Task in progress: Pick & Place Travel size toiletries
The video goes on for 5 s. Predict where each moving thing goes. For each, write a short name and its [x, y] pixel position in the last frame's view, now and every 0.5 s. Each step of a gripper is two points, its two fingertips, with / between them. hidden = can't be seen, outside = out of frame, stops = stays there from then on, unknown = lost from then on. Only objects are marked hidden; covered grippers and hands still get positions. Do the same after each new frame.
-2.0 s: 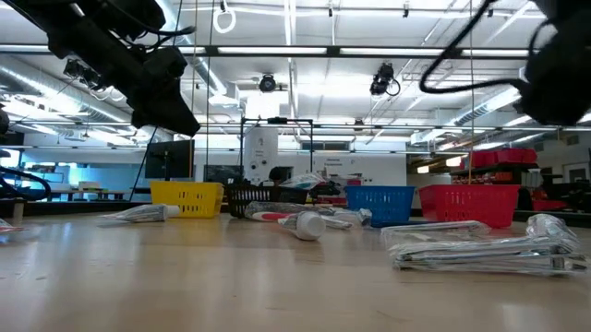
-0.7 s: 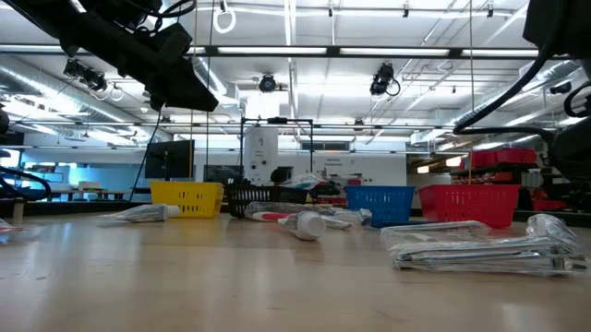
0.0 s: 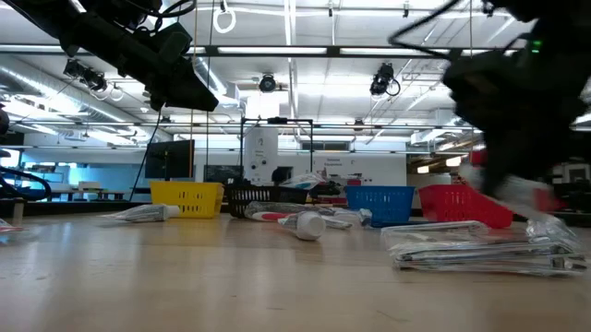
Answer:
toothpaste tube with red cap: [509, 189] [395, 161] hidden hidden hidden hidden hidden hidden hidden hidden hidden
robot's right gripper: [479, 192]/[492, 200] [360, 142]/[369, 146] [372, 176]/[380, 179] [350, 155]/[358, 162] [370, 136]/[373, 150] [434, 189]/[434, 199] [458, 246]/[453, 247] [445, 235]/[444, 235] [415, 157]/[420, 159] [477, 186]/[483, 184] [436, 183]/[446, 183]

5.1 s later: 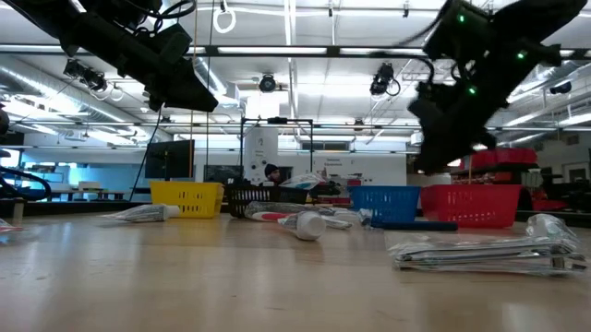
dark blue toothbrush: [409, 224] [409, 224] [409, 224] [395, 212] [344, 132] [317, 51] [314, 60] [310, 61] [302, 62] [298, 61] [296, 81]
robot's left gripper: [213, 109]/[216, 104] [212, 109]/[216, 104] [213, 109]/[216, 104] [213, 109]/[216, 104] [215, 107]/[217, 102] [246, 54]/[243, 45] [294, 71]/[293, 58] [308, 63]/[306, 47] [308, 63]/[306, 49] [307, 59]/[307, 55] [305, 84]/[305, 81]
robot's right gripper: [412, 169]/[421, 171] [399, 179]/[398, 185] [418, 230]/[415, 229] [408, 226]/[407, 225] [327, 114]/[327, 116] [317, 57]/[318, 59] [314, 66]/[315, 68] [314, 66]/[314, 68] [299, 69]/[300, 71] [299, 68]/[300, 70] [300, 92]/[302, 97]

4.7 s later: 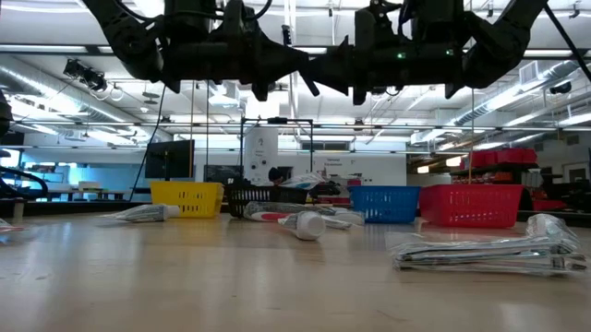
dark blue toothbrush: [298, 62] [294, 94] [228, 146] [192, 167] hidden hidden hidden hidden hidden hidden hidden
wrapped red and white toothbrush: [301, 214] [301, 214] [301, 214] [301, 214] [301, 214] [301, 214] [296, 214] [292, 215] [293, 178] [260, 134] [268, 136]
robot's left gripper: [307, 60]/[307, 57] [301, 92]/[301, 89] [233, 149]/[235, 147] [190, 181]/[195, 179] [223, 161]/[227, 159] [271, 143]/[264, 141] [296, 196]/[289, 201] [283, 217]/[277, 221] [282, 199]/[281, 200] [246, 128]/[246, 128] [268, 141]/[268, 141]
robot's right gripper: [299, 69]/[300, 72] [309, 125]/[313, 128] [310, 129]/[314, 132] [310, 129]/[314, 132] [312, 133]/[315, 136] [311, 132]/[315, 135] [311, 131]/[314, 134] [312, 135]/[315, 138] [313, 136]/[316, 138] [330, 164]/[334, 165] [332, 169]/[335, 170]

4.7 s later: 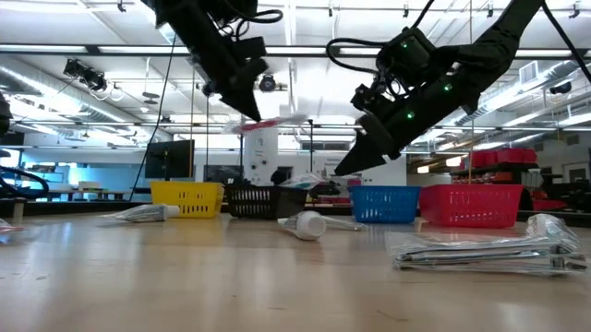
wrapped red and white toothbrush: [265, 124] [270, 144] [275, 165] [280, 186] [282, 186] stops
robot's left gripper: [259, 121]/[260, 121] [271, 157]/[271, 157] [262, 191]/[263, 191] [260, 194]/[265, 194] [264, 164]/[272, 165] [245, 155]/[250, 151] [176, 178]/[184, 177] [179, 176]/[185, 175] [193, 173]/[199, 171] [191, 172]/[194, 170] [189, 171]/[191, 169]
robot's right gripper: [335, 173]/[338, 173] [330, 167]/[333, 168] [327, 161]/[329, 162] [322, 154]/[325, 155] [323, 157]/[328, 160] [322, 154]/[325, 159] [322, 153]/[325, 159] [311, 121]/[312, 134] [288, 102]/[294, 124] [318, 154]/[330, 176] [305, 197]/[334, 220]

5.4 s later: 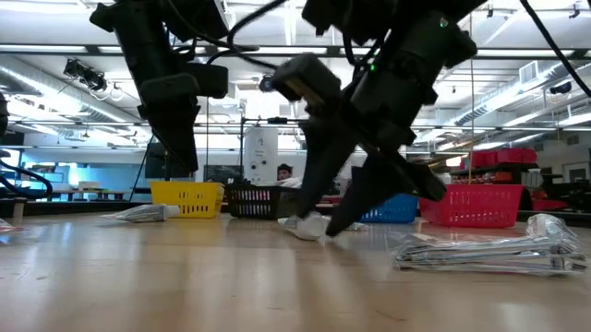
toothpaste tube with white cap: [305, 226] [309, 224] [327, 211] [356, 165] [378, 161] hidden hidden hidden hidden hidden hidden
clear-wrapped toiletry packet: [329, 221] [329, 221] [329, 221] [329, 221] [329, 221] [329, 221] [329, 221] [329, 221] [329, 221] [337, 210] [371, 156]
robot's left gripper: [192, 170]/[193, 169] [193, 169]/[194, 169] [193, 169]/[194, 169] [194, 169]/[196, 168] [201, 166]/[202, 166] [213, 162]/[214, 161] [213, 161]/[214, 160] [217, 160]/[218, 159] [223, 156]/[225, 155] stops
robot's right gripper: [305, 216]/[333, 234] [324, 232]/[344, 241] [343, 234]/[353, 236] [364, 165]/[373, 166] [380, 160]/[389, 159] [385, 186]/[394, 185] [371, 178]/[382, 177] [326, 149]/[334, 155] [326, 223]/[336, 220] [330, 232]/[335, 230] [369, 160]/[374, 159]

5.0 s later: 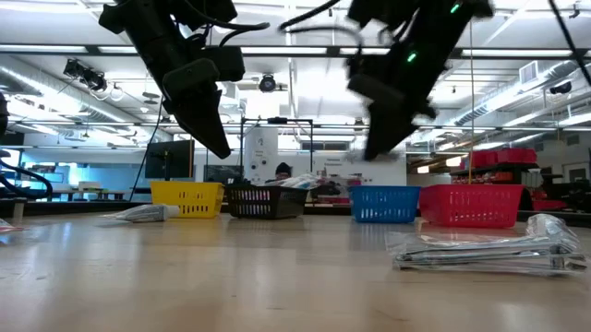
clear-wrapped toiletry packet: [371, 156] [448, 149] hidden hidden hidden hidden hidden hidden hidden hidden hidden
wrapped pale green toothbrush: [552, 231] [552, 231] [552, 231] [552, 231] [552, 231] [552, 231] [556, 231] [568, 233] [511, 206] [347, 115] [307, 66]
robot's left gripper: [224, 156]/[227, 154] [225, 155]/[228, 153] [225, 155]/[228, 153] [226, 155]/[228, 153] [225, 155]/[228, 153] [225, 155]/[228, 153] [253, 137]/[254, 134] [261, 129]/[262, 127] [261, 130]/[263, 127] [270, 122]/[274, 112] [307, 67]/[313, 53]
robot's right gripper: [369, 160]/[374, 159] [443, 155]/[449, 153] [462, 188]/[473, 183] [439, 172]/[452, 171] [521, 148]/[543, 152] [540, 215]/[563, 213] [535, 223]/[565, 225] [559, 250]/[583, 252] [490, 225]/[498, 227] [323, 87]/[326, 92] [299, 47]/[301, 53]

